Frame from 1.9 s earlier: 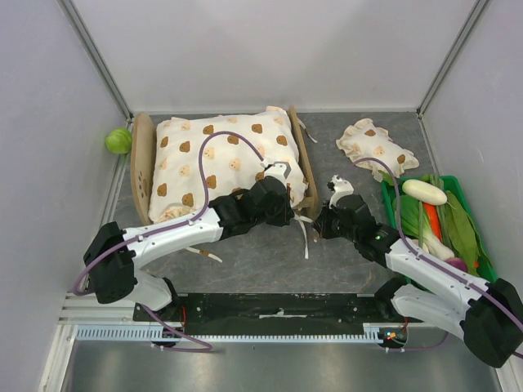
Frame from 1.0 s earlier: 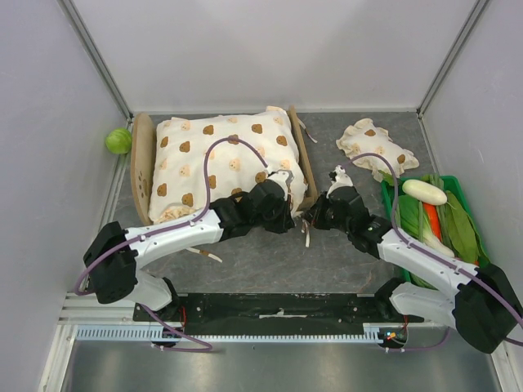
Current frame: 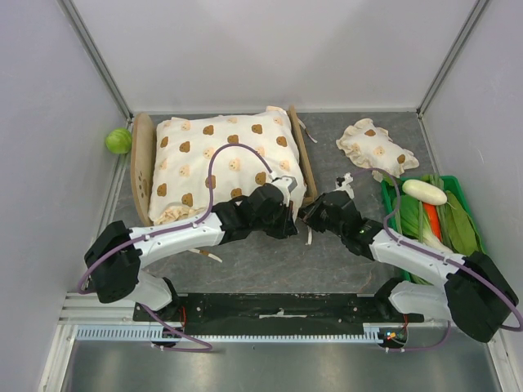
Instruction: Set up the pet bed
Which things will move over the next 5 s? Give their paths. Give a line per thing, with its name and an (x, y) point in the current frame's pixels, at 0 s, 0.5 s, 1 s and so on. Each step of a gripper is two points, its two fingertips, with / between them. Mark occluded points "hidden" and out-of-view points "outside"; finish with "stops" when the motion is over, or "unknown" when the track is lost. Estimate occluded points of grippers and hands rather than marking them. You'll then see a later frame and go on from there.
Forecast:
robot's left gripper: (297, 232)/(297, 232) (292, 228)/(301, 231) (283, 226)/(294, 230) (276, 234)/(285, 236) (282, 232)/(289, 232) (287, 231)/(288, 231) (288, 232)/(288, 232) (290, 230)/(292, 230) (288, 231)/(293, 232) (290, 232)/(294, 233) (292, 232)/(292, 232)

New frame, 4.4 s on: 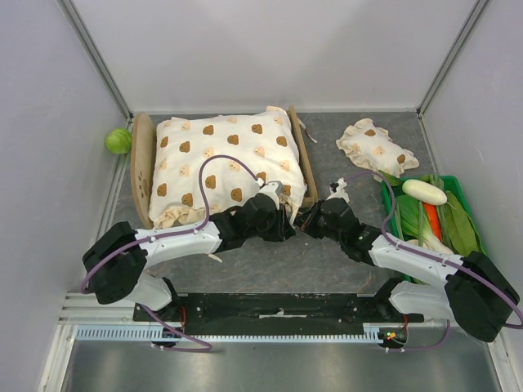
robot's left gripper: (290, 232)/(294, 233) (292, 233)/(292, 233) (291, 232)/(291, 232) (292, 232)/(292, 232) (293, 233)/(293, 233) (281, 234)/(281, 234) (278, 246)/(278, 246) (271, 256)/(271, 256) (249, 241)/(249, 241) (251, 241)/(251, 241) (255, 241)/(255, 241)
robot's right gripper: (292, 220)/(292, 220) (293, 221)/(293, 221) (308, 223)/(322, 225) (317, 228)/(331, 226) (318, 227)/(318, 227) (341, 220)/(341, 220) (357, 203)/(357, 203) (363, 175)/(363, 175) (368, 153)/(368, 153) (322, 216)/(335, 218) (296, 245)/(309, 242)

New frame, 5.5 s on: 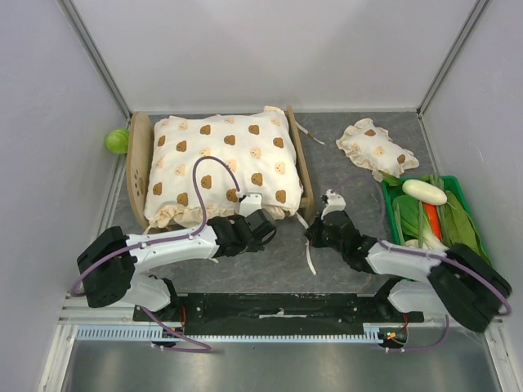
small frilled bear-print pillow: (377, 149) (377, 149) (377, 149) (377, 149) (377, 149) (377, 149) (376, 150) (377, 151) (372, 127) (335, 98) (208, 119)
robot's left gripper: (256, 241)/(256, 241) (249, 236)/(249, 236) (235, 232)/(262, 234) (193, 179)/(224, 179) (189, 159)/(215, 153) (188, 148)/(214, 141) (175, 133)/(204, 133) (160, 164)/(191, 164) (151, 170)/(183, 169) (123, 174)/(158, 168) (119, 149)/(155, 141)
robot's right gripper: (305, 232)/(305, 232) (330, 202)/(330, 202) (350, 160)/(376, 165) (356, 104)/(378, 106) (236, 136)/(254, 130) (284, 99)/(308, 91) (384, 109)/(408, 99) (369, 145)/(385, 135) (376, 135)/(376, 135) (344, 70)/(344, 70) (213, 106)/(213, 106)

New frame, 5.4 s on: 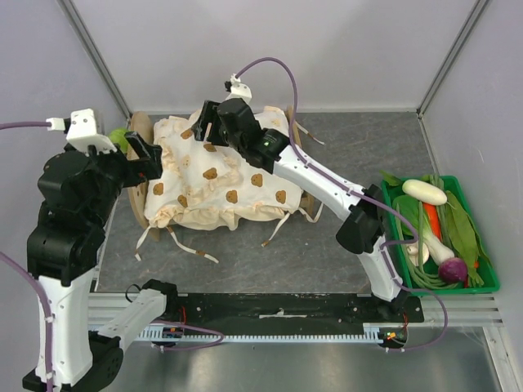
small frilled bear-print pillow: (203, 158) (203, 158) (204, 159) (206, 159) (204, 159) (203, 157) (189, 148) (173, 154) (172, 158) stops
robot's left gripper: (125, 151)/(160, 145) (172, 170)/(198, 161) (190, 164)/(208, 155) (200, 154)/(200, 154) (184, 155)/(204, 147) (199, 159)/(199, 159) (188, 126)/(188, 126) (162, 148)/(162, 148) (165, 159)/(165, 159) (145, 151)/(174, 152) (151, 142)/(181, 139)
robot's right gripper: (195, 127)/(216, 130) (280, 98)/(303, 104) (295, 144)/(317, 145) (295, 152)/(317, 153) (293, 157)/(315, 157) (292, 160)/(313, 159) (291, 161)/(313, 160) (289, 164)/(311, 163) (288, 167)/(309, 165) (287, 168)/(308, 166) (317, 164)/(344, 164)

